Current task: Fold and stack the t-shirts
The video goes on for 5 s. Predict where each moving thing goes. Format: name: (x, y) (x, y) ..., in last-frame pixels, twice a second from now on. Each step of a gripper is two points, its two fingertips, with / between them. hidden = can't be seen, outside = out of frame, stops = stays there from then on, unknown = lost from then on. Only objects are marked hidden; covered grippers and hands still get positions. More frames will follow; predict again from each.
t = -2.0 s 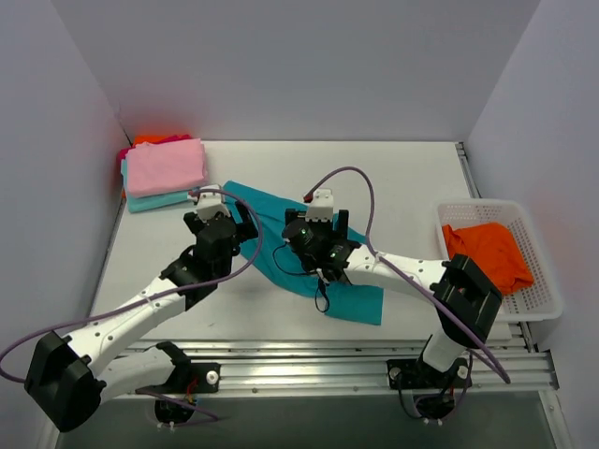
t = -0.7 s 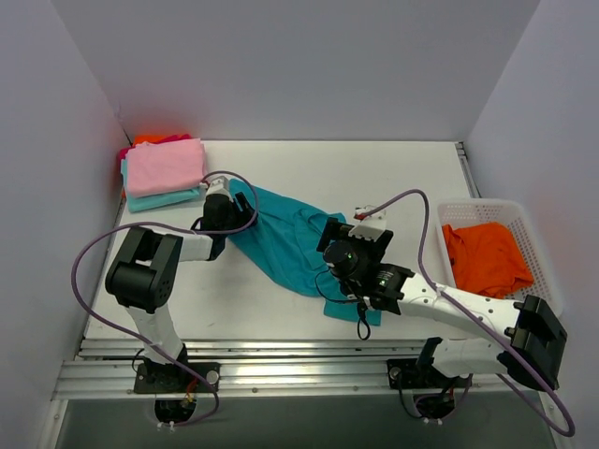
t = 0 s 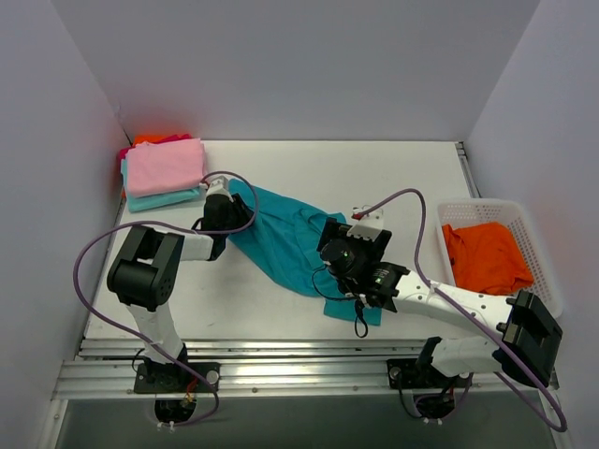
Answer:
teal t-shirt: (305, 251) (305, 251) (304, 250) (301, 249) (298, 250) (297, 252) (296, 253) (295, 253) (294, 253) (293, 253) (286, 239)
robot's left gripper: (244, 218)/(254, 214) (249, 219)/(250, 219) (247, 211)/(247, 211) (232, 206)/(232, 206) (221, 227)/(221, 227) (222, 237)/(222, 237) (222, 240)/(222, 240) (224, 240)/(224, 240) (223, 240)/(223, 240) (224, 243)/(224, 243) (224, 233)/(224, 233)
robot's right gripper: (330, 230)/(367, 238) (331, 229)/(367, 238) (331, 229)/(367, 238) (330, 246)/(365, 256) (345, 293)/(381, 306) (359, 301)/(392, 317) (358, 299)/(391, 312) (356, 305)/(387, 321) (350, 306)/(374, 319) (358, 312)/(360, 313) (355, 246)/(357, 247)

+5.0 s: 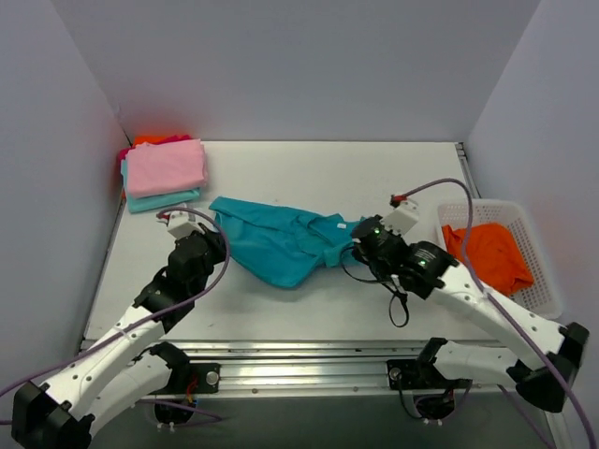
teal t-shirt: (285, 239) (288, 241) (265, 252) (331, 256) (319, 259) (302, 246) (302, 237) stops
robot's left gripper: (222, 233)/(222, 233) (152, 197)/(152, 197) (77, 209)/(77, 209) (85, 247)/(85, 247) (171, 148)/(171, 148) (205, 185)/(217, 176) (188, 144)/(209, 130) (235, 195)/(260, 186) (238, 197)/(261, 188) (241, 202)/(264, 194) (242, 204)/(264, 196)
robot's right gripper: (357, 242)/(359, 242) (421, 192)/(423, 193) (414, 165)/(416, 164) (549, 162)/(550, 159) (379, 101)/(381, 102) (342, 158)/(366, 171) (354, 131)/(380, 146) (322, 158)/(342, 169) (315, 149)/(333, 160) (310, 166)/(328, 177) (302, 164)/(321, 174)

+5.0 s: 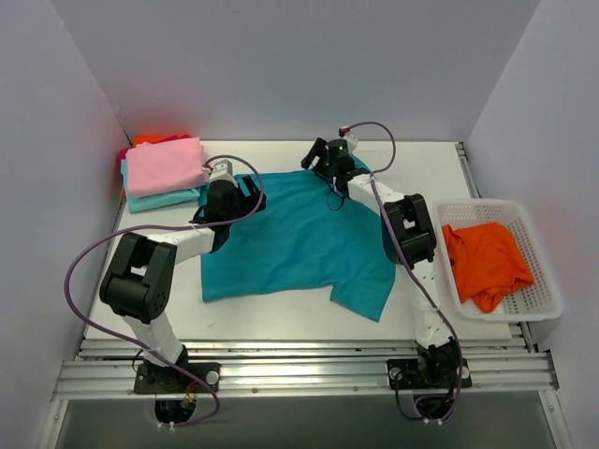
robot's left gripper: (242, 204)/(264, 196) (242, 206)/(265, 199) (243, 211)/(266, 203) (245, 213)/(267, 206) (246, 212)/(267, 205) (247, 212)/(268, 205) (248, 209)/(270, 203) (247, 212)/(269, 205) stops
robot's right gripper: (303, 163)/(321, 173) (309, 161)/(328, 172) (321, 170)/(323, 172) (323, 168)/(324, 169) (307, 135)/(328, 146) (326, 147)/(349, 157) (335, 126)/(358, 138) (350, 156)/(369, 168) (346, 157)/(363, 167) stops

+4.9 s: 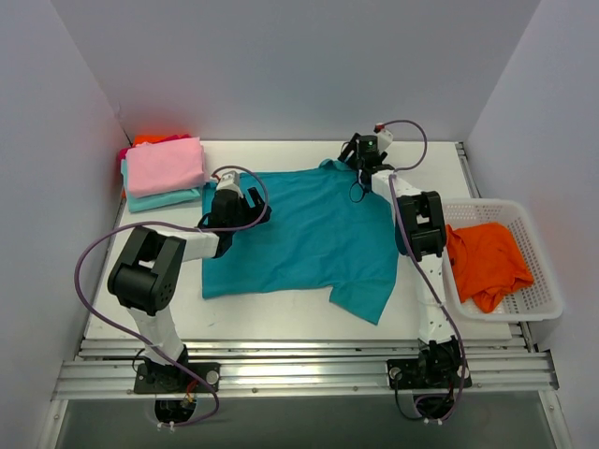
robot's right gripper: (343, 156)/(359, 166) (346, 157)/(362, 166) (354, 162)/(362, 167) (358, 167)/(359, 167) (358, 167)/(359, 167) (351, 160)/(352, 160) (343, 137)/(344, 138) (356, 128)/(373, 146) (380, 113)/(381, 114) (348, 155)/(349, 156) (331, 151)/(332, 151)

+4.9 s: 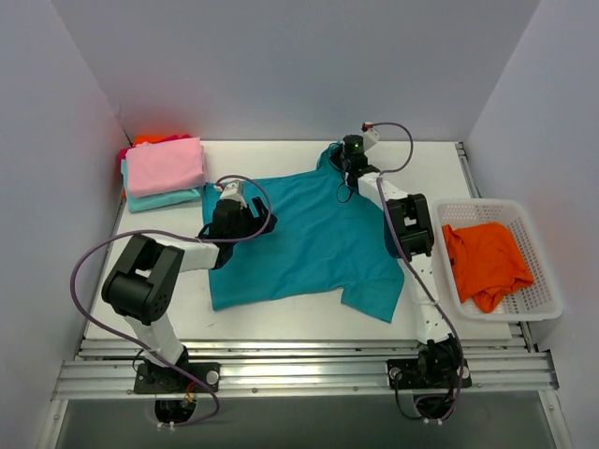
teal t-shirt: (307, 235) (303, 233) (305, 232) (306, 231) (306, 231) (311, 235) (314, 241) stops
robot's left gripper: (255, 224)/(276, 219) (252, 232)/(273, 226) (247, 227)/(269, 222) (225, 218)/(247, 209) (226, 226)/(247, 217) (226, 221)/(240, 214) (230, 215)/(245, 208) (212, 176)/(238, 166) (227, 265)/(254, 258) (231, 261)/(261, 258) (231, 264)/(261, 261)
robot's right gripper: (333, 152)/(334, 152) (316, 151)/(317, 152) (315, 133)/(336, 145) (384, 133)/(411, 153) (361, 197)/(363, 198) (368, 201)/(369, 202) (378, 214)/(379, 215) (385, 176)/(414, 197) (336, 284)/(370, 289) (316, 267)/(352, 275) (342, 305)/(378, 313)

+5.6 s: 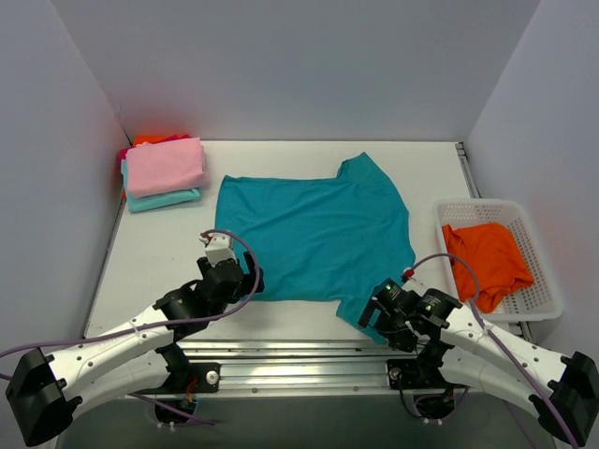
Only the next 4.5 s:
teal t-shirt: (316, 242) (316, 242) (316, 242) (315, 240) (314, 238) (314, 238) (314, 236) (314, 235) (315, 227) (315, 224)
robot's left gripper: (232, 274)/(261, 271) (231, 275)/(260, 272) (229, 277)/(259, 273) (210, 295)/(239, 283) (208, 302)/(232, 285) (211, 305)/(228, 292) (219, 298)/(219, 298) (225, 276)/(225, 276) (220, 255)/(220, 255) (227, 240)/(227, 240)
robot's right gripper: (360, 328)/(389, 344) (363, 334)/(386, 348) (371, 340)/(373, 341) (369, 312)/(371, 313) (370, 301)/(372, 302) (376, 296)/(378, 297) (379, 293)/(380, 294) (378, 277)/(379, 278) (375, 255)/(377, 256) (373, 234)/(374, 235)

